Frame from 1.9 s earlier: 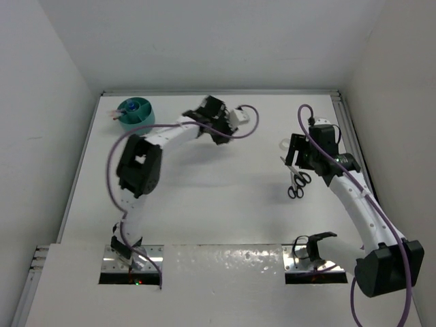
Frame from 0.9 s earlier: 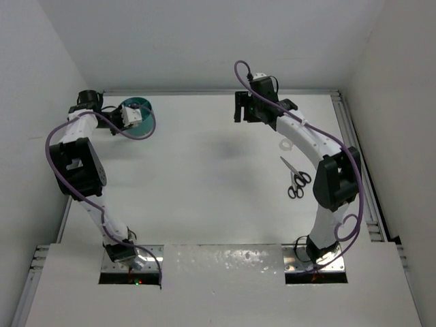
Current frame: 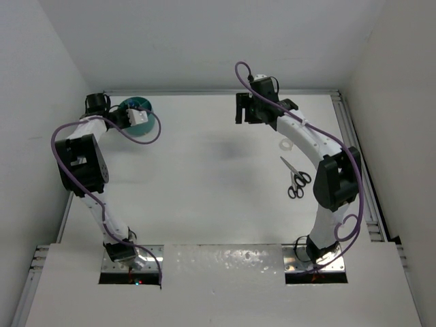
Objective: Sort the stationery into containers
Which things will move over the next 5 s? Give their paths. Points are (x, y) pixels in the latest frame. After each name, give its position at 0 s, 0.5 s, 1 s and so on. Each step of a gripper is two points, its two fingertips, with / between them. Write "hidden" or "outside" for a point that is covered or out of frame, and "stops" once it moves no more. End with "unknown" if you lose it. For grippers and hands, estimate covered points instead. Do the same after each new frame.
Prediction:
clear tape roll: (286, 144) (286, 144) (286, 144) (286, 144) (286, 144) (286, 144) (286, 144) (286, 144) (286, 144) (252, 125) (215, 108)
robot's left gripper: (135, 117)/(136, 120) (132, 109)/(136, 121) (131, 102)/(136, 116) (152, 99)/(161, 105) (158, 103)/(168, 107) (161, 106)/(171, 110) (160, 104)/(171, 109) (161, 105)/(171, 109) (161, 105)/(171, 109) (166, 106)/(176, 111) (195, 120)/(204, 126)
robot's right gripper: (238, 118)/(255, 117) (242, 122)/(255, 122) (288, 150)/(297, 154) (303, 151)/(311, 158) (292, 137)/(300, 142) (287, 145)/(295, 149) (289, 144)/(294, 146) (297, 139)/(303, 142) (293, 145)/(299, 148) (294, 144)/(294, 144) (220, 105)/(220, 105)

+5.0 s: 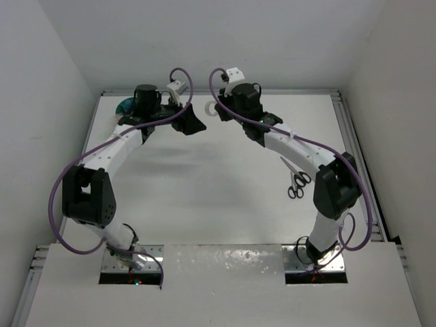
clear tape roll: (212, 108) (202, 113) (200, 114) hidden hidden hidden hidden hidden hidden (144, 112) (144, 112)
robot's left gripper: (195, 119)/(205, 126) (195, 112)/(203, 117) (199, 113)/(201, 114) (160, 96)/(162, 97) (147, 97)/(150, 97) (145, 103)/(148, 102) (142, 104)/(145, 104) (141, 106)/(149, 105) (140, 107)/(148, 107) (133, 107)/(138, 107) (133, 122)/(133, 122)
robot's right gripper: (218, 105)/(218, 105) (206, 110)/(206, 110) (205, 111)/(205, 111) (211, 118)/(223, 113) (218, 118)/(231, 114) (222, 122)/(234, 119) (226, 121)/(239, 117) (227, 122)/(240, 118) (232, 122)/(244, 118) (236, 123)/(249, 119) (237, 122)/(249, 119)

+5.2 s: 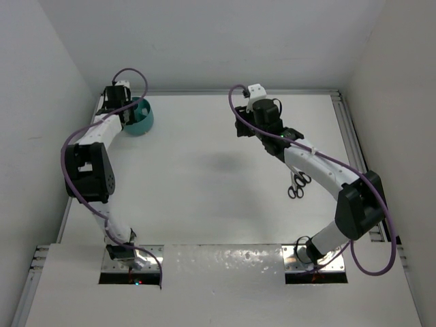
clear tape roll: (144, 112) (144, 114) (140, 120) (131, 123) (126, 120) (124, 117) stops
large black-handled scissors: (297, 173) (297, 173) (297, 173) (297, 173) (297, 173) (297, 173) (297, 173) (297, 173) (297, 173) (299, 171) (302, 164)
robot's left gripper: (128, 119)/(128, 119) (127, 122)/(127, 122) (115, 114)/(116, 114) (111, 104)/(113, 104) (110, 100)/(113, 100) (108, 90)/(111, 90) (121, 94)/(125, 94) (125, 102)/(129, 102) (125, 103)/(129, 103) (126, 103)/(129, 103) (125, 99)/(128, 99)
robot's right gripper: (237, 123)/(250, 120) (238, 123)/(251, 120) (238, 123)/(251, 120) (241, 123)/(254, 120) (278, 142)/(289, 145) (310, 164)/(319, 173) (308, 167)/(315, 177) (313, 177)/(316, 183) (311, 180)/(315, 185) (312, 179)/(314, 182) (315, 182)/(316, 183)

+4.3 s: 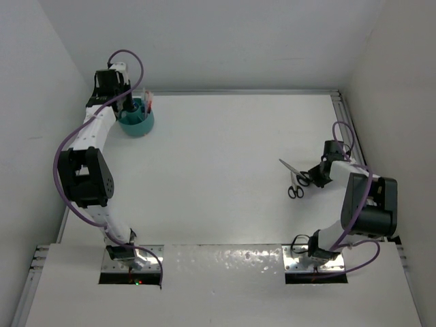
large black-handled scissors: (298, 174) (300, 167) (303, 161) (301, 152) (249, 136) (210, 136) (203, 132) (177, 117) (136, 100) (138, 104) (139, 108)
robot's left gripper: (125, 103)/(129, 103) (126, 103)/(129, 102) (127, 97)/(131, 97) (152, 94)/(160, 96) (192, 110)/(198, 118) (210, 115)/(215, 124) (216, 126)/(216, 126) (178, 106)/(178, 106) (139, 92)/(139, 92) (140, 98)/(141, 98) (141, 103)/(142, 106)
robot's right gripper: (312, 178)/(314, 181) (313, 179)/(316, 183) (319, 183)/(319, 183) (321, 148)/(321, 148) (268, 123)/(268, 123) (223, 119)/(223, 119) (218, 118)/(218, 118) (212, 119)/(225, 111) (206, 101)/(219, 94) (205, 104)/(217, 97) (206, 105)/(218, 98)

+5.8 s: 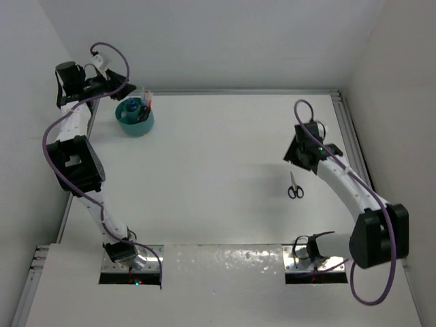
small black-handled scissors: (295, 187) (295, 187) (295, 187) (295, 186) (294, 185) (294, 185) (294, 185) (294, 185) (283, 170) (267, 149) (235, 144)
robot's left gripper: (130, 80)/(136, 86) (152, 79)/(157, 82) (171, 98)/(176, 100) (170, 96)/(175, 98) (176, 99)/(181, 101) (177, 101)/(181, 103) (176, 101)/(181, 103) (176, 101)/(181, 103) (177, 101)/(182, 104) (195, 110)/(201, 121) (207, 119)/(213, 128)
robot's right gripper: (288, 158)/(299, 162) (304, 188)/(311, 194) (300, 195)/(306, 200) (302, 193)/(306, 197) (307, 187)/(311, 190) (306, 190)/(310, 193) (304, 191)/(307, 194) (305, 191)/(308, 193) (307, 191)/(307, 191) (281, 142)/(281, 142) (222, 128)/(222, 128)

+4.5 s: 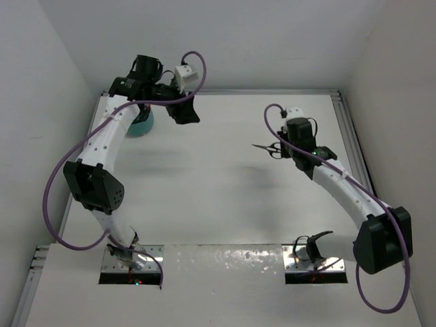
small black-handled scissors: (268, 149) (237, 144) (206, 139) (194, 133) (177, 122) (130, 96) (135, 104) (147, 110) (168, 112) (187, 113) (195, 118)
robot's left gripper: (193, 108)/(199, 119) (207, 119)/(213, 128) (206, 124)/(211, 131) (210, 131)/(210, 131) (183, 120)/(183, 120) (134, 89)/(134, 89) (134, 97)/(134, 97) (156, 109)/(156, 110) (193, 120)/(193, 120) (200, 111)/(200, 111) (204, 120)/(204, 121)
robot's right gripper: (284, 145)/(284, 145) (224, 127)/(224, 127) (214, 128)/(214, 128) (212, 122)/(212, 122) (209, 121)/(218, 114) (204, 108)/(213, 101) (180, 102)/(189, 92) (176, 120)/(182, 111) (212, 129)/(221, 118) (213, 134)/(219, 123) (207, 126)/(211, 118)

